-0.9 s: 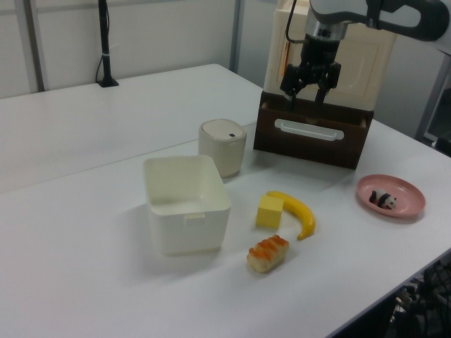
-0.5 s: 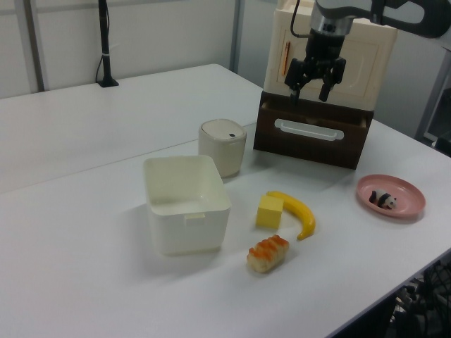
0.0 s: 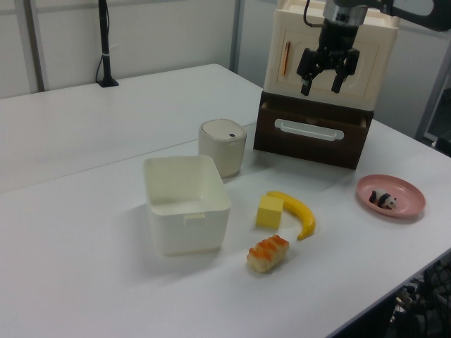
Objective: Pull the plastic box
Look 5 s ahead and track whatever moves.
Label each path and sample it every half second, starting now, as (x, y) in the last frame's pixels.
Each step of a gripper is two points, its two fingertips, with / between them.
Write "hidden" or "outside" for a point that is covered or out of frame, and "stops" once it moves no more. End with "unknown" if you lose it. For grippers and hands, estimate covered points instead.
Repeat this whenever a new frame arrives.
gripper: (334, 92)/(306, 95) (331, 96)/(303, 98) (299, 111)/(273, 116) (254, 99)/(231, 107) (226, 125)/(216, 143) (226, 141)/(225, 160) (212, 156)/(212, 176) (208, 166)/(210, 187) (208, 174)/(212, 195) (212, 176)/(217, 197) (218, 177)/(224, 198)

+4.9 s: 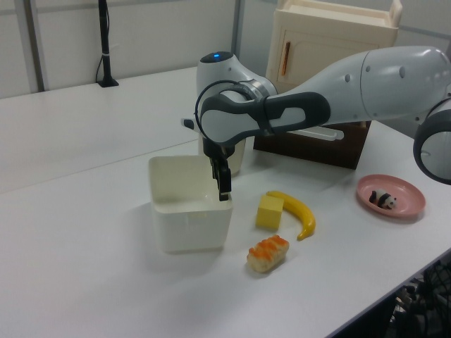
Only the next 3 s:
white plastic box: (190, 203) (204, 200) (212, 200) (216, 201) stops
gripper: (217, 178)/(223, 199) (231, 172)/(237, 192) (242, 167)/(248, 187) (245, 165)/(251, 185) (243, 133)/(237, 154) (289, 110)/(263, 120) (309, 109)/(278, 113)

